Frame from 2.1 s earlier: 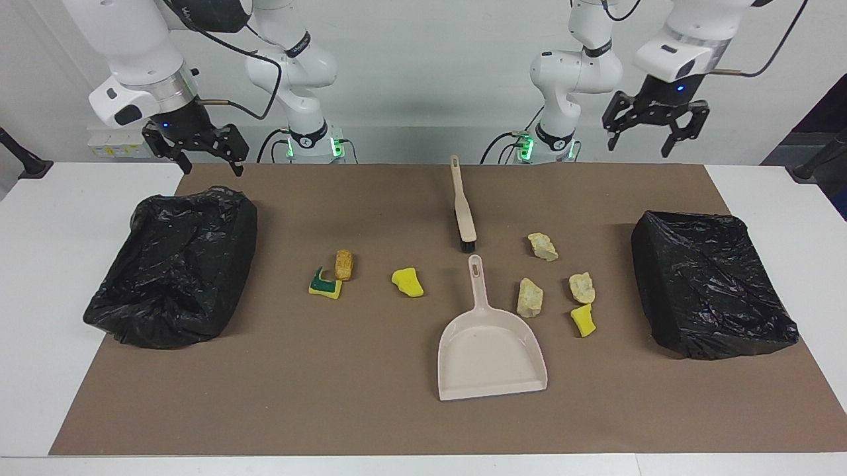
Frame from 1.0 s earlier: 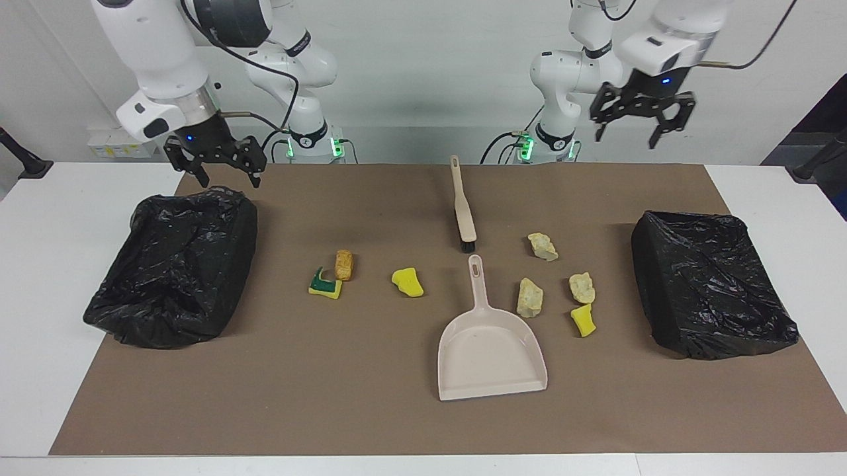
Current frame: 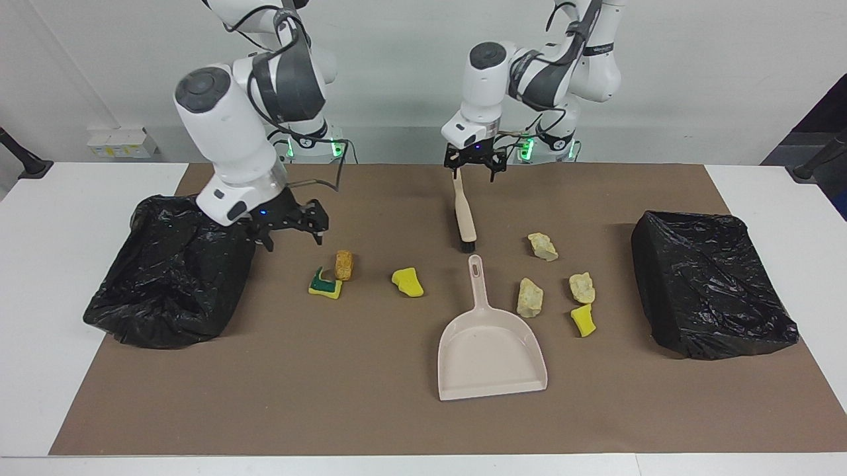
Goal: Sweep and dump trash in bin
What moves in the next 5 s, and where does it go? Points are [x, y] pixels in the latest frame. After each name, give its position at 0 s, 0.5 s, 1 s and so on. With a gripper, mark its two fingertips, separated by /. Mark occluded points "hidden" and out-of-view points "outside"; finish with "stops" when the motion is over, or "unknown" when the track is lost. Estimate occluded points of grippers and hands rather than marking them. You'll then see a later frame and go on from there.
beige dustpan: [490, 346] [490, 346] [490, 346] [490, 346] [490, 346] [486, 348] [480, 351] [471, 339] [462, 303] [461, 286] [462, 285]
beige hand brush: [463, 210] [463, 210] [464, 209] [481, 210] [529, 222] [569, 243] [598, 265] [610, 276] [597, 277] [564, 275] [518, 264]
large pale bread chunk: [529, 297] [529, 297] [529, 297] [529, 297] [529, 297] [529, 297] [529, 297] [529, 297] [529, 297] [525, 297] [487, 285]
small pale bread chunk: [582, 287] [582, 287] [582, 287] [582, 287] [582, 287] [584, 287] [586, 287] [588, 287] [586, 287] [554, 284] [505, 273]
yellow sponge piece: [584, 320] [584, 320] [584, 320] [584, 320] [584, 320] [584, 320] [584, 320] [584, 320] [580, 320] [557, 319] [505, 308]
robot's left gripper: [457, 178]/[490, 180] [442, 180]/[472, 181] [451, 184]/[462, 185] [469, 184]/[478, 184] [519, 190]/[528, 190] [567, 219]/[577, 218] [583, 240]/[593, 238] [590, 246]/[599, 244] [580, 247]/[590, 245] [552, 246]/[562, 245] [508, 235]/[517, 236]
robot's right gripper: [272, 247]/[317, 241] [342, 260]/[385, 256] [403, 268]/[444, 267] [443, 277]/[482, 276] [454, 283]/[491, 283] [462, 289]/[482, 289] [463, 290]/[477, 290] [434, 280]/[448, 277] [408, 268]/[416, 258] [409, 270]/[412, 259] [410, 274]/[412, 263]

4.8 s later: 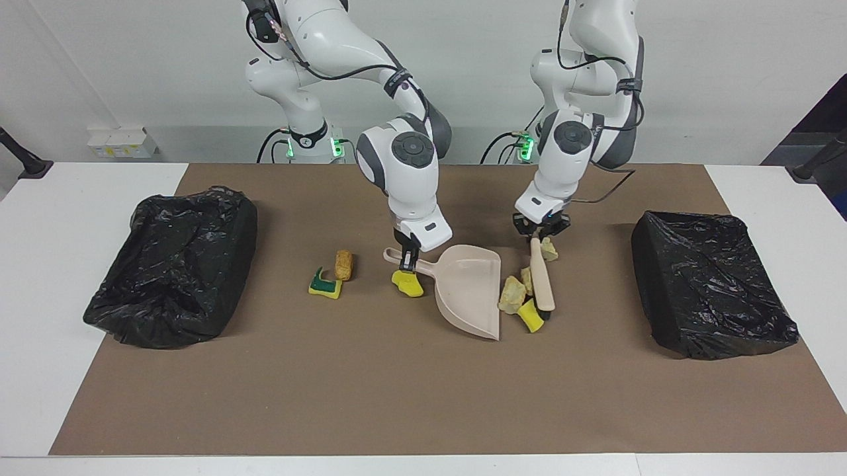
beige dustpan: [462, 286] [463, 284] [462, 282] [461, 279] [461, 279] [461, 279] [461, 279] [458, 278] [449, 275] [429, 267] [364, 271]
beige hand brush: [540, 271] [490, 254] [495, 244] [539, 227] [562, 222] [541, 234] [515, 244] [485, 246] [484, 237] [494, 232] [486, 218]
croissant piece: [543, 246] [543, 246] [543, 246] hidden [541, 247] [531, 255] [508, 266] [473, 274] [461, 271] [446, 261] [384, 266]
large pale bread chunk: [512, 295] [456, 273] [448, 273] [447, 271] [447, 271] [447, 271] [447, 271] [443, 270] [433, 270] [414, 263] [347, 265]
small pale bread chunk: [529, 280] [475, 264] [464, 260] [462, 258] [462, 258] [462, 258] [462, 257] [459, 254] [448, 250] [429, 241] [368, 243]
yellow sponge piece: [531, 315] [474, 301] [466, 300] [464, 297] [464, 297] [464, 297] [464, 297] [462, 296] [455, 294] [436, 286] [366, 291]
robot's left gripper: [529, 241]/[539, 242] [485, 227]/[495, 229] [487, 211]/[497, 212] [516, 196]/[525, 193] [537, 194]/[544, 189] [520, 204]/[526, 199] [487, 225]/[495, 222] [463, 216]/[472, 215] [466, 207]/[475, 206] [480, 201]/[490, 200] [476, 192]/[485, 191]
robot's right gripper: [410, 273]/[413, 262] [409, 274]/[411, 263] [408, 274]/[410, 263] [405, 274]/[406, 263] [405, 274]/[406, 263] [405, 274]/[406, 263] [405, 274]/[406, 263] [403, 275]/[404, 263] [387, 281]/[387, 269] [370, 268]/[371, 256] [297, 271]/[300, 257]

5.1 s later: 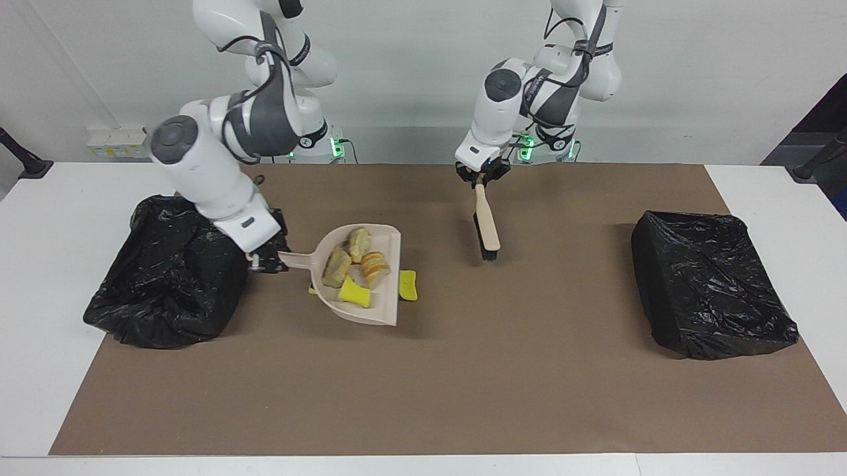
beige dustpan: [353, 272] [266, 265] [189, 239] [141, 221] [136, 227] [91, 201] [98, 197] [166, 216] [219, 244] [271, 266] [345, 293]
beige hand brush: [484, 216] [460, 195] [456, 195] stops
croissant piece: [375, 267] [290, 261] [215, 239] [175, 226] [210, 243] [214, 225] [214, 225] [214, 225] hidden [214, 225] [214, 225]
large pale bread chunk: [336, 266] [250, 259] [173, 233] [135, 217] [179, 237] [193, 239] [193, 239] hidden hidden [193, 239] [193, 239]
small pale bread chunk: [359, 243] [278, 237] [203, 214] [161, 200] [197, 222] [216, 249] [216, 249] [216, 249] hidden hidden [216, 249]
yellow sponge piece: [355, 292] [263, 284] [187, 258] [149, 244] [185, 261] [192, 264] [192, 264] [192, 264] hidden [192, 264] [192, 264]
robot's left gripper: [473, 188]/[482, 188] [449, 170]/[457, 169] [444, 169]/[453, 169] [443, 170]/[456, 170] [450, 185]/[484, 187] [541, 176]/[586, 182] [627, 144]/[680, 149] [647, 145]/[700, 151] [659, 148]/[713, 152] [665, 145]/[718, 149] [665, 142]/[719, 145]
robot's right gripper: [286, 270]/[290, 257] [194, 262]/[199, 249] [104, 239]/[110, 226] [52, 211]/[56, 198] [58, 220]/[60, 206] [7, 178]/[11, 162] [11, 166]/[14, 150] [85, 191]/[90, 177] [151, 199]/[163, 189] [235, 204]/[251, 199] [331, 230]/[345, 228]

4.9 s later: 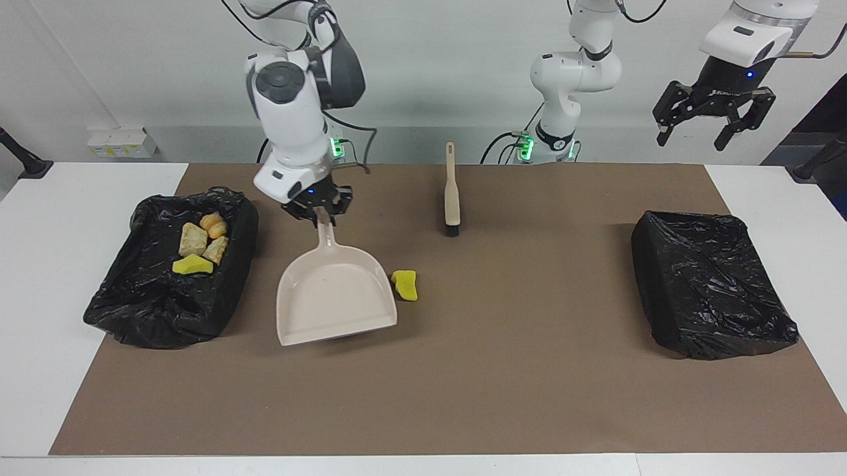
beige dustpan: [333, 291] [409, 302] [463, 318] [472, 322] stops
robot's left gripper: [665, 142]/[718, 146] [665, 140]/[718, 143] [665, 140]/[718, 143] [665, 140]/[718, 143] [664, 139]/[717, 142] [653, 137]/[707, 142] [574, 183]/[624, 189] [485, 236]/[527, 242] [459, 263]/[496, 269] [462, 263]/[497, 270] [474, 267]/[486, 270]
robot's right gripper: [318, 226]/[332, 224] [395, 239]/[410, 238] [458, 256]/[472, 257] [465, 264]/[487, 265] [443, 240]/[482, 241] [424, 201]/[460, 200] [426, 177]/[459, 175] [432, 171]/[458, 171] [438, 171]/[454, 171] [446, 168]/[454, 168] [435, 163]/[444, 163]

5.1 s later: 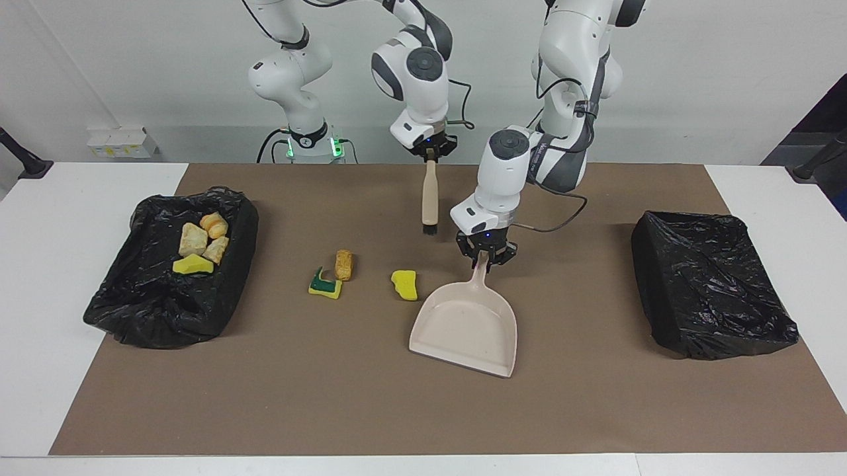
beige dustpan: [467, 324] [481, 324] [499, 304] [504, 288] [502, 288] [495, 286] [494, 286] [494, 286] [494, 286] [494, 285] [496, 277]
beige hand brush: [430, 192] [386, 208] [341, 232] [302, 249] [280, 260] [306, 264] [355, 271] [412, 270] [453, 253] [440, 239] [388, 230]
yellow sponge piece: [405, 284] [405, 284] [405, 284] [405, 284] [405, 284] [405, 284] [405, 284] [455, 282] [495, 271] [497, 268] [500, 262]
green and yellow sponge: [324, 284] [324, 284] [324, 284] [324, 284] [324, 284] [330, 284] [372, 289] [431, 294] [477, 288] [483, 284] [485, 276]
golden brown nugget: [344, 264] [344, 264] [344, 264] [344, 264] [344, 264] [344, 264] [377, 266] [419, 256] [422, 242] [415, 244] [414, 245]
robot's left gripper: [475, 267]/[487, 271] [502, 267]/[513, 272] [552, 257]/[561, 266] [553, 256]/[559, 266] [553, 262]/[558, 272] stops
robot's right gripper: [426, 161]/[435, 161] [388, 174]/[397, 174] [340, 200]/[350, 201] [301, 212]/[311, 213] [279, 226]/[290, 227] [304, 229]/[313, 230] [363, 236]/[372, 238] [413, 239]/[422, 240] [454, 220]/[463, 219] [431, 202]/[441, 201] [376, 196]/[386, 196]

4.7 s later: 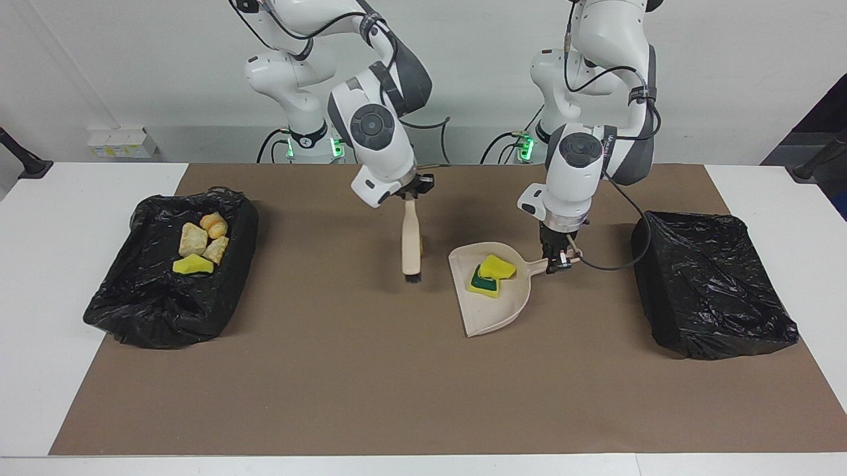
beige dustpan: [494, 284] [497, 273] [495, 259] [494, 254] [494, 254] [501, 257] [526, 260] [600, 256] [705, 245] [759, 243] [796, 239]
beige hand brush: [410, 234] [373, 228] [380, 221] [412, 230] [452, 236] [446, 231] [423, 222] [432, 212] [450, 200] stops
yellow sponge piece: [498, 267] [501, 258] [499, 245] [498, 241] [498, 240] [505, 242] [530, 245] [602, 240] [700, 226] [747, 224] [771, 222]
green and yellow sponge: [483, 283] [486, 271] [483, 257] [482, 253] [483, 251] [490, 253] [514, 258] [587, 254] [692, 243] [742, 244] [744, 250]
golden brown nugget: [414, 245] [414, 245] [414, 245] [433, 249] [474, 258] [504, 270] [536, 278] [615, 274] [732, 258] [784, 255] [780, 264]
robot's left gripper: [547, 262]/[551, 272] [551, 260]/[553, 270] [546, 248]/[548, 257] [545, 245]/[547, 254] [545, 245]/[547, 255] [547, 246]/[548, 255] [578, 252]/[580, 262] [663, 235]/[668, 245] [762, 209]/[774, 218] [831, 195]/[845, 204] outside
robot's right gripper: [404, 197]/[414, 196] [368, 191]/[378, 192] [372, 181]/[381, 183] [406, 198]/[415, 198] [453, 206]/[462, 204] [438, 198]/[447, 197] [408, 189]/[418, 188] [419, 178]/[428, 177] [442, 170]/[450, 170] [439, 176]/[452, 176] [427, 165]/[461, 166]

